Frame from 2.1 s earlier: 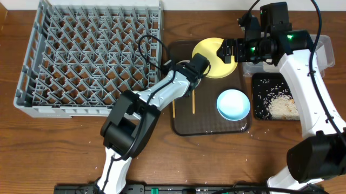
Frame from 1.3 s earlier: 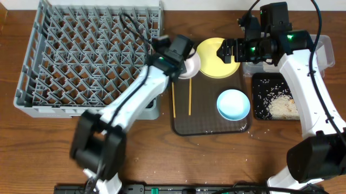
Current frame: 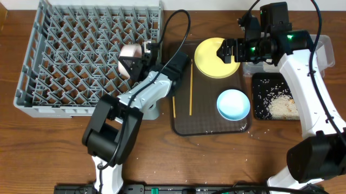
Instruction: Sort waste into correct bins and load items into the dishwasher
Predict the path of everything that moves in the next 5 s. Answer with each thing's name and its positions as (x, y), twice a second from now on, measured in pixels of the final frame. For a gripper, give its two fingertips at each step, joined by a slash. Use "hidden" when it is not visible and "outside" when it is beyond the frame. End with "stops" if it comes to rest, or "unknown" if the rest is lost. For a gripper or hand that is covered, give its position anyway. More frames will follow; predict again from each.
white bowl: (130, 60) (138, 59) (141, 68) (142, 72) (143, 72) (143, 72) (143, 72) (143, 72) (143, 72) hidden hidden
light blue bowl: (233, 105) (233, 105) (233, 105) (233, 105) (233, 105) (233, 105) (227, 99) (211, 84) (196, 69) (177, 55) (155, 42)
robot's left gripper: (121, 59)/(121, 59) (121, 61)/(127, 62) (132, 61)/(145, 62) (165, 72)/(182, 73) (186, 83)/(201, 81) (207, 95)/(223, 95) (211, 102)/(224, 102) (219, 100)/(220, 100) (194, 86)/(195, 86) (124, 21)/(125, 21) (118, 14)/(119, 14)
robot's right gripper: (218, 53)/(242, 52) (218, 53)/(242, 52) (218, 53)/(242, 52) (218, 53)/(242, 52) (218, 53)/(242, 53) (299, 21)/(327, 31) (322, 20)/outside stops

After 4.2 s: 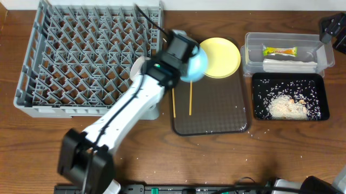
light blue bowl: (190, 64) (168, 50) (146, 36) (129, 27) (136, 33) (141, 36) (142, 33) (144, 30) (148, 31) stops
robot's left gripper: (170, 54)/(171, 54) (116, 10)/(117, 10) (119, 17)/(120, 18) (115, 24)/(116, 24) (125, 31)/(126, 31) (132, 33)/(136, 35) (133, 31)/(143, 37) (138, 14)/(153, 21) (142, 22)/(156, 30) (144, 25)/(155, 31) (140, 31)/(143, 32)

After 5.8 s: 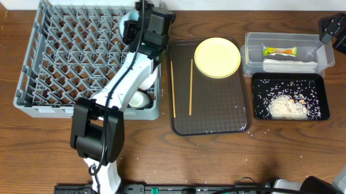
light blue bowl: (131, 26) (128, 28) (125, 30) (122, 32) (131, 36) (140, 39) (145, 46) stops
robot's left gripper: (123, 23)/(124, 23) (109, 26)/(110, 26) (112, 32)/(113, 32) (117, 33)/(118, 33) (132, 37)/(132, 37) (130, 38)/(138, 39) (144, 39)/(159, 43) (161, 38)/(181, 45) (190, 70)/(209, 68) (196, 69)/(210, 65) (196, 70)/(209, 66)

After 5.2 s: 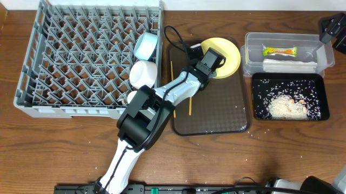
yellow plate: (217, 58) (218, 59) (215, 64) (215, 67) (215, 67) (216, 67) (217, 66) (214, 66) (213, 67) (214, 67) (218, 65)
robot's left gripper: (198, 68)/(206, 65) (196, 64)/(197, 64) (191, 65)/(192, 65) (191, 55)/(192, 55) (193, 72)/(201, 69) (193, 75)/(200, 72) (196, 72)/(197, 72) (191, 67)/(192, 67) (182, 59)/(184, 58) (197, 78)/(205, 75) (199, 78)/(205, 74)

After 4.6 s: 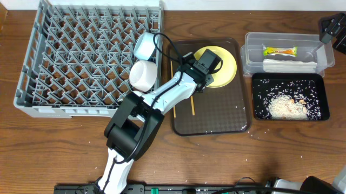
yellow plate: (214, 67) (219, 65) (215, 66) (215, 67) (215, 67) (215, 67) (215, 67) (215, 67) (215, 67) (214, 59) (214, 46)
robot's left gripper: (196, 80)/(204, 76) (201, 76)/(203, 75) (195, 73)/(196, 73) (193, 71)/(194, 71) (186, 70)/(193, 69) (191, 75)/(197, 71) (195, 75)/(200, 71) (192, 78)/(198, 74) (197, 78)/(198, 77) (193, 74)/(194, 74) (193, 56)/(193, 56)

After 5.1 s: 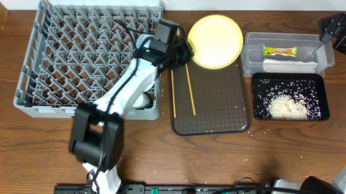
yellow plate: (215, 41) (160, 34) (121, 31) (109, 37) (106, 42) (115, 47) (117, 40) (116, 46) (115, 49) stops
robot's left gripper: (192, 51)/(193, 51) (136, 37)/(137, 36) (85, 46)/(86, 45) (69, 49)/(70, 49) (80, 45)/(81, 45) (86, 44)/(87, 44) (89, 35)/(95, 34) (101, 34)/(121, 32) (129, 40)/(153, 35) (174, 69)/(196, 68) (185, 87)/(199, 86)

